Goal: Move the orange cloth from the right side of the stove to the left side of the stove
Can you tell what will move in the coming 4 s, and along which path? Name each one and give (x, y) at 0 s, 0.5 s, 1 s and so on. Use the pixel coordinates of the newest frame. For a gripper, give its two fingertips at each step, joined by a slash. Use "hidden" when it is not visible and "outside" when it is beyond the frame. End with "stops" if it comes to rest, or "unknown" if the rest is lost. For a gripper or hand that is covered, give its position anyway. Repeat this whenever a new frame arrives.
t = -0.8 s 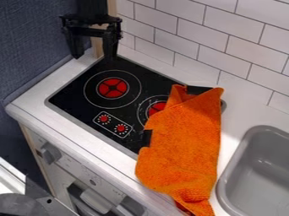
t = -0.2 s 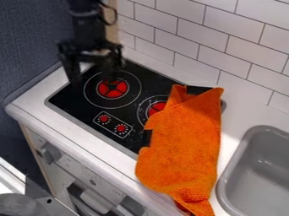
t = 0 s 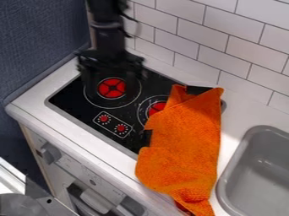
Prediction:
orange cloth: (184, 146) (184, 146) (182, 147) (173, 147) (158, 130) (147, 114) (130, 107) (112, 102) (94, 98)
black robot gripper: (92, 97)/(130, 97) (155, 128)/(195, 136) (170, 152)/(207, 161) (159, 145)/(194, 155) (143, 128)/(174, 136) (131, 110)/(161, 118) (113, 95)/(144, 102) (93, 80)/(125, 86) (73, 66)/(106, 71)

